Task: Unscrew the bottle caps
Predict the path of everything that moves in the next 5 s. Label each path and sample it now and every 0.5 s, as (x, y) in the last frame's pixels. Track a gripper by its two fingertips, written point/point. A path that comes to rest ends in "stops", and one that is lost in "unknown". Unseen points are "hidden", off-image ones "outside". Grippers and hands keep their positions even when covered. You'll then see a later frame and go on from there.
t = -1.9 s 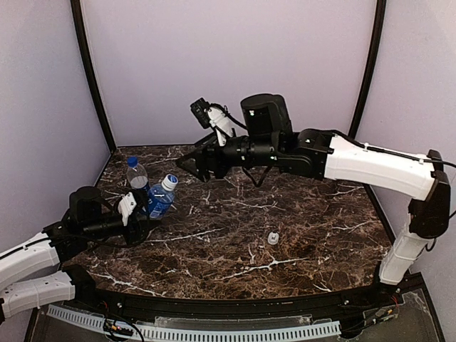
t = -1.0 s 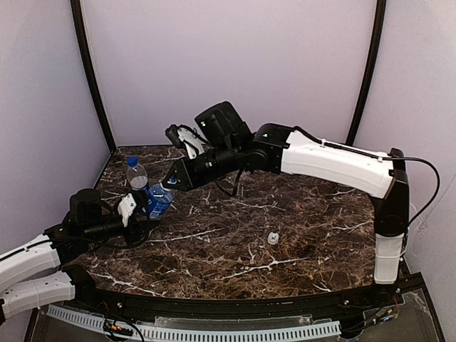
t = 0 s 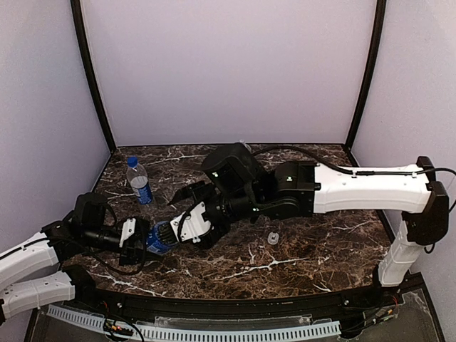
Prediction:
clear bottle with light blue label: (159, 240) (159, 210) (159, 203) (158, 212) (158, 254) (156, 208) (153, 203) (153, 205) (152, 206) (156, 208) (255, 180)
white cap with blue top: (175, 224) (172, 190) (170, 180) (172, 191) (186, 236) (228, 231) hidden (237, 251) stops
robot's left gripper: (162, 244)/(161, 257) (157, 215)/(162, 227) (155, 210)/(161, 221) (157, 214)/(161, 225) (158, 252)/(156, 265) (155, 214)/(159, 227) (154, 208)/(159, 219) (157, 209)/(161, 222) (158, 210)/(162, 225) (157, 204)/(163, 232) (154, 199)/(163, 229)
robot's right gripper: (183, 239)/(169, 206) (167, 190)/(179, 155) (162, 179)/(179, 171) (168, 194)/(172, 189) (190, 243)/(184, 234) (228, 232)/(230, 224) (237, 254)/(241, 244) (201, 230)/(211, 200) (156, 191)/(161, 172) (156, 189)/(159, 180) (254, 164)/(259, 158)

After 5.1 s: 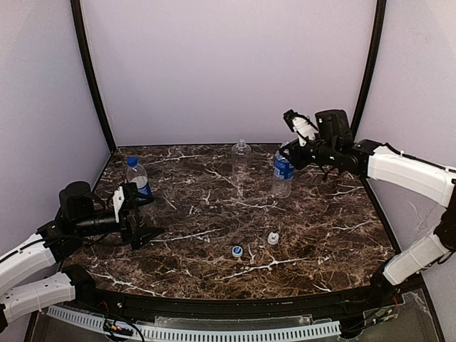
clear bottle with light blue label: (283, 172) (291, 157) stops
clear Pepsi bottle: (141, 187) (141, 187) (141, 187) (141, 187) (141, 187) (141, 187) (143, 190) (158, 198) (162, 197) (161, 192) (164, 186)
solid blue cap: (132, 161) (132, 161) (132, 161) (132, 161) (132, 161) (132, 161) (134, 162) (146, 166) (149, 162) (150, 153) (152, 146)
robot's left gripper: (154, 199)/(163, 229) (154, 202)/(163, 233) (154, 203)/(163, 233) (123, 152)/(143, 172) (112, 156)/(136, 165) (126, 154)/(141, 161) (132, 158)/(138, 161) (154, 158)/(154, 167) (152, 155)/(151, 164) (153, 145)/(152, 153) (152, 136)/(151, 151)
robot's right gripper: (280, 151)/(287, 147) (289, 140)/(296, 138) (281, 139)/(301, 134) (278, 120)/(301, 114) (257, 109)/(280, 96) (254, 122)/(276, 108) (254, 128)/(276, 113) (189, 191)/(194, 158) (170, 213)/(173, 188) (170, 210)/(171, 191) (169, 203)/(169, 194)

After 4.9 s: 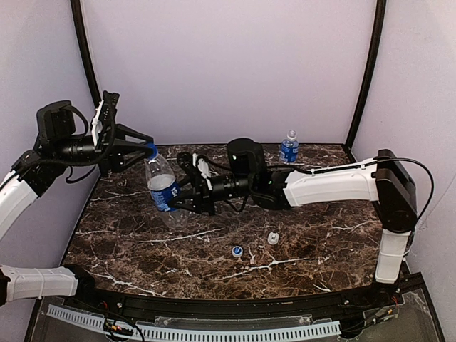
clear Pepsi bottle: (164, 190) (167, 165) (164, 166) (163, 169) (153, 170) (152, 171) (154, 174) (157, 184) (161, 239) (166, 209) (154, 181)
solid blue cap: (150, 150) (161, 120) (158, 122) (167, 136) (172, 149) (172, 149) (174, 153) (181, 165) hidden (186, 187) (174, 157)
robot's left gripper: (152, 141)/(151, 150) (156, 160)/(156, 186) (165, 165)/(166, 176) (162, 166)/(165, 176) (152, 169)/(157, 178) (151, 167)/(157, 176) (155, 171)/(160, 180) (156, 180)/(160, 189) (164, 235)/(162, 245) (164, 209)/(165, 219) (153, 175)/(158, 184)
robot's right gripper: (169, 203)/(169, 194) (169, 182)/(170, 173) (166, 183)/(167, 174) (178, 178)/(188, 157) (172, 132)/(190, 125) (169, 152)/(180, 147) (168, 154)/(178, 150) (171, 165)/(176, 160) (176, 227)/(176, 227) (182, 202)/(179, 174) (164, 153)/(181, 145)

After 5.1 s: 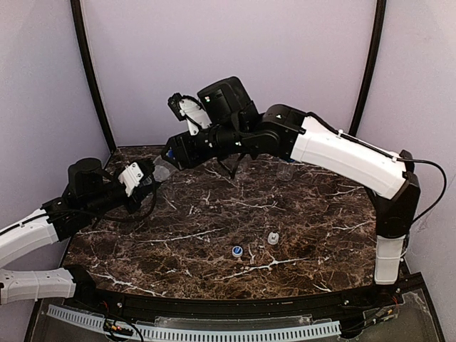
clear Pepsi bottle: (152, 177) (154, 180) (155, 180) (164, 231) (165, 236) (166, 211) (160, 196) (154, 184) (158, 202) (167, 246) (163, 231)
solid blue cap: (172, 153) (175, 154) (177, 153) (185, 207) (185, 217) (185, 189) (180, 173) (175, 159) (177, 178) (184, 229) (183, 210)
robot's left gripper: (153, 175)/(158, 184) (154, 177)/(159, 185) (154, 177)/(159, 186) (167, 227)/(166, 237) (164, 238)/(162, 248) (165, 205)/(167, 214) (153, 181)/(158, 189) (154, 182)/(159, 190) (157, 190)/(162, 198) (167, 247)/(165, 256) (166, 225)/(167, 233)
robot's right gripper: (163, 155)/(181, 147) (172, 153)/(187, 148) (173, 154)/(177, 153) (186, 213)/(185, 205) (191, 230)/(185, 220) (196, 168)/(209, 132) (169, 160)/(193, 153) (171, 160)/(180, 157) (170, 169)/(176, 165) (187, 246)/(181, 236) (193, 235)/(180, 192)

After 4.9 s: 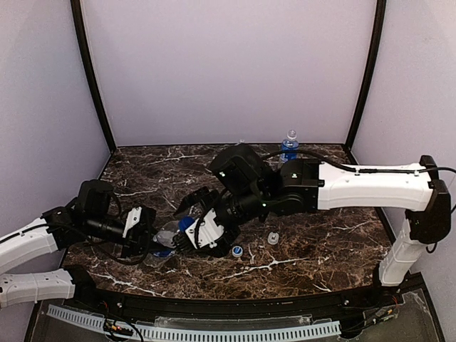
clear Pepsi bottle: (166, 244) (156, 196) (150, 191) (150, 190) (166, 241) (165, 242) (161, 211) (159, 200) (159, 200) (159, 201) (161, 230)
solid blue cap: (186, 224) (174, 174) (169, 166) (172, 163) (184, 223) hidden (176, 177) (175, 175) (176, 177) (178, 178) hidden
robot's left gripper: (166, 240)/(166, 248) (155, 193)/(158, 199) (148, 187)/(152, 191) (149, 188)/(153, 192) (166, 240)/(166, 247) (165, 248)/(164, 255) (161, 207)/(163, 212) (157, 198)/(159, 203) (157, 201)/(160, 205) (157, 201)/(159, 205) (166, 243)/(166, 247)
robot's right gripper: (196, 249)/(176, 214) (159, 168)/(179, 136) (159, 167)/(186, 155) (167, 165)/(173, 163) (185, 232)/(183, 222) (194, 250)/(176, 220) (172, 181)/(186, 149) (170, 169)/(185, 164) (171, 175)/(180, 172) (173, 181)/(180, 179) (185, 238)/(183, 227)

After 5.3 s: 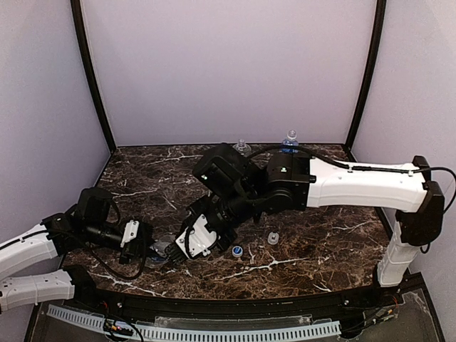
clear Pepsi bottle: (162, 250) (165, 244) (161, 208) (158, 199) (160, 205) (164, 226) (165, 247) (165, 221) (163, 208) stops
solid blue cap: hidden (182, 229) (179, 187) (175, 177) (177, 185) (185, 209) hidden hidden hidden hidden (251, 232)
robot's left gripper: (164, 250)/(163, 254) (165, 241)/(164, 245) (159, 201)/(161, 205) (157, 198)/(159, 202) (157, 200)/(159, 204) (166, 233)/(166, 237) (163, 250)/(163, 254) (163, 215)/(164, 219) (161, 209)/(163, 213) (163, 208)/(164, 213) (165, 209)/(166, 214)
robot's right gripper: (186, 247)/(179, 238) (189, 231)/(176, 190) (180, 172)/(197, 149) (171, 169)/(191, 161) (172, 180)/(179, 176) (185, 227)/(184, 217) (192, 224)/(188, 214) (243, 205)/(247, 200) (249, 234)/(254, 229) (229, 219)/(244, 199) (172, 186)/(176, 160)

